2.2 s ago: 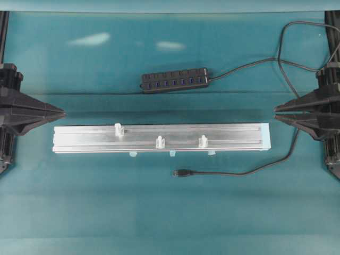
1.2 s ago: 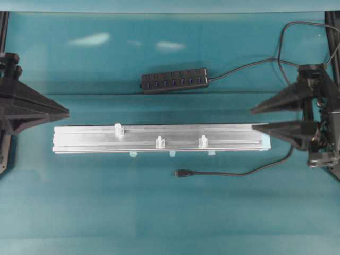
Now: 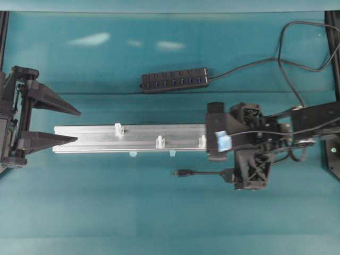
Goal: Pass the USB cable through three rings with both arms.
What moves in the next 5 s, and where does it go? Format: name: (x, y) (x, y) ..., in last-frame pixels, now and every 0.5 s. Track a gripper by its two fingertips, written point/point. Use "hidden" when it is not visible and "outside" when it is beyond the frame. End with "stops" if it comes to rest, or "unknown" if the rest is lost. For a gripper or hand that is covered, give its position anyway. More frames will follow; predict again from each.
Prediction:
robot's right gripper: (221, 176)/(219, 138) (212, 181)/(210, 151) (203, 186)/(203, 158) (201, 187)/(201, 160) (200, 188)/(199, 161) (199, 186)/(199, 163) (197, 178)/(197, 175) (196, 177)/(196, 176) (196, 177)/(196, 176) (199, 175)/(199, 174) (200, 155)/(200, 154)

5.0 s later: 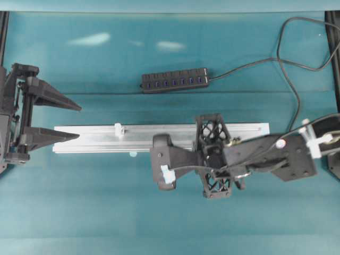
black USB cable: (276, 94) (282, 91) (288, 88) (293, 86) (295, 84) (293, 85) (290, 85) (286, 86) (285, 86) stops
robot's left gripper: (80, 106)/(77, 137) (80, 106)/(77, 137) (79, 106)/(77, 136) (80, 105)/(77, 136) (80, 103)/(78, 133) (80, 101)/(79, 132) (80, 101)/(79, 131) (83, 102)/(82, 132) (91, 103)/(89, 133) (106, 100)/(106, 129) (144, 107)/(146, 134)
robot's right gripper: (200, 155)/(200, 154) (219, 141)/(219, 140) (239, 131)/(239, 130) (265, 127)/(265, 126) (258, 136)/(258, 136) (244, 138)/(244, 137) (231, 141)/(231, 141) (222, 144)/(222, 143) (217, 143)/(217, 142) (213, 142)/(213, 142) (211, 142)/(211, 142)

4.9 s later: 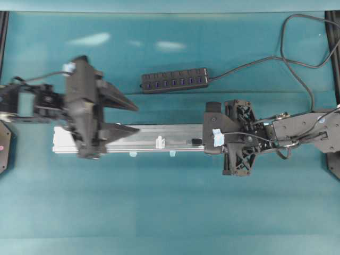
black USB cable: (282, 87) (282, 87) (282, 87) (282, 87) (282, 87) (281, 87) (280, 87) (278, 88) (276, 89) stops
robot's left gripper: (138, 106)/(140, 133) (169, 114)/(172, 139) (188, 126)/(190, 150) (196, 132)/(198, 156) (196, 136)/(198, 151) (197, 140)/(197, 147) (191, 140)/(192, 148) (183, 134)/(184, 141) (181, 129)/(181, 138) stops
robot's right gripper: (211, 143)/(211, 142) (209, 142)/(210, 142) (208, 143)/(208, 142) (208, 143)/(208, 142) (208, 143)/(208, 142) (207, 143)/(207, 142) (208, 156)/(210, 131) (209, 157)/(211, 124) (196, 154)/(199, 121) (190, 150)/(192, 118) (183, 141)/(183, 132)

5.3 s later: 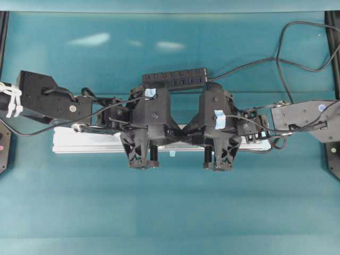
black USB cable: (275, 90) (275, 90) (275, 90) (275, 90) (273, 91) (272, 91) (271, 91) (270, 92) (269, 92) stops
robot's left gripper: (182, 131)/(182, 139) (182, 130)/(182, 138) (163, 115)/(165, 152) (136, 106)/(137, 144) (110, 105)/(111, 143) (108, 106)/(109, 143) (108, 106)/(109, 143) (108, 106)/(109, 143) (109, 106)/(109, 144) (109, 106)/(110, 144) (121, 112)/(122, 148)
robot's right gripper: (182, 137)/(182, 136) (183, 136)/(183, 135) (186, 133)/(187, 132) (189, 142)/(189, 140) (186, 146)/(186, 144) (182, 140)/(182, 139) (176, 141)/(176, 139) (171, 140)/(171, 139) (170, 143)/(170, 142) (167, 143)/(167, 142) (161, 145)/(161, 144)

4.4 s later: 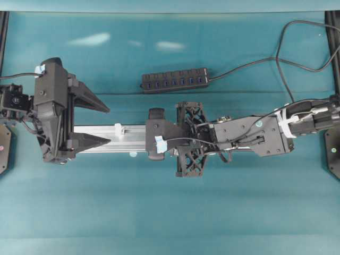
black USB cable: (268, 92) (267, 94) (267, 94) (267, 94) (267, 94) (267, 94) (266, 94) (265, 96) (263, 99) (260, 103) (258, 106)
robot's left gripper: (109, 106)/(109, 144) (116, 110)/(117, 146) (136, 123)/(137, 156) (150, 128)/(152, 160) (155, 131)/(156, 160) (156, 135)/(157, 154) (156, 140)/(156, 147) (153, 140)/(153, 147) (143, 140)/(144, 148) (138, 137)/(138, 145) (128, 135)/(129, 143)
robot's right gripper: (168, 144)/(168, 143) (161, 144)/(161, 143) (164, 145)/(164, 144) (161, 146)/(162, 145) (161, 146)/(161, 144) (161, 145)/(161, 144) (161, 146)/(161, 144) (165, 159)/(166, 139) (165, 161)/(169, 128) (164, 158)/(167, 123) (152, 156)/(156, 121)

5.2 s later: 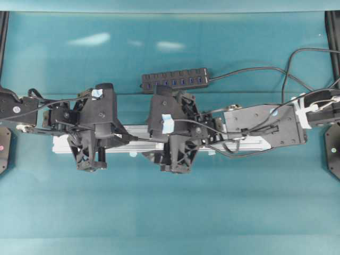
robot's left gripper: (128, 134)/(129, 142) (129, 134)/(129, 142) (129, 134)/(129, 142) (129, 134)/(129, 142) (127, 131)/(128, 139) (115, 119)/(116, 151) (79, 113)/(79, 147) (69, 109)/(70, 141) stops
robot's right gripper: (144, 156)/(148, 120) (138, 156)/(142, 125) (134, 142)/(135, 131) (134, 139)/(134, 138) (134, 138)/(134, 136) (135, 138)/(135, 137) (128, 127)/(128, 126) (144, 125)/(144, 123) (143, 129)/(143, 128) (141, 128)/(141, 126) (135, 127)/(135, 125)

